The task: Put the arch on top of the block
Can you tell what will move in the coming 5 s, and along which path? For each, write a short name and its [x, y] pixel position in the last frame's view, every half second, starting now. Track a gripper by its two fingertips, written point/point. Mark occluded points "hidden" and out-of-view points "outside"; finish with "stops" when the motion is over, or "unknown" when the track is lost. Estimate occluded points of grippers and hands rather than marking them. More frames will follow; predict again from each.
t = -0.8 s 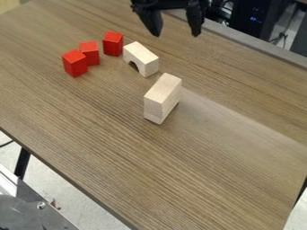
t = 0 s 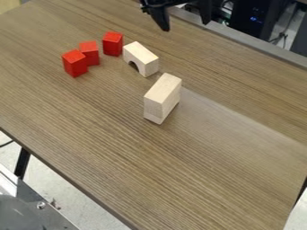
wooden arch block: [141, 59] [141, 59] [141, 59] [141, 59] [141, 59] [141, 58] [144, 58] [154, 28] [154, 30] [151, 48] [161, 72]
black robot gripper: [166, 31]/[206, 24] [161, 36]/[198, 32] [154, 41]/[188, 37] [145, 46]/[175, 38] [136, 53]/[164, 43] [135, 59]/[160, 48] [140, 60]/[158, 50] [147, 32]/[165, 20] [142, 31]/[165, 23] [136, 48]/[163, 44] [144, 69]/[169, 71]

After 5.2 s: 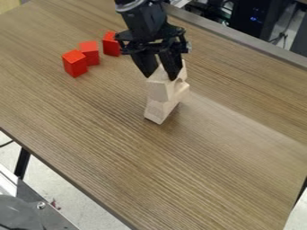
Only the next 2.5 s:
wooden arch block: [166, 80] [171, 86] [170, 86] [164, 85] [158, 84] [152, 82]
rectangular wooden block: [167, 97] [173, 99] [172, 100] [167, 98] [162, 97] [157, 95]
flat wooden block: [162, 105] [162, 105] [162, 105] [159, 104] [157, 102] [154, 101]
black robot gripper: [148, 77]/[173, 80] [152, 82]/[176, 87] [151, 82]/[176, 87] [147, 82]/[173, 86] [142, 82]/[171, 85] [138, 82]/[168, 83]

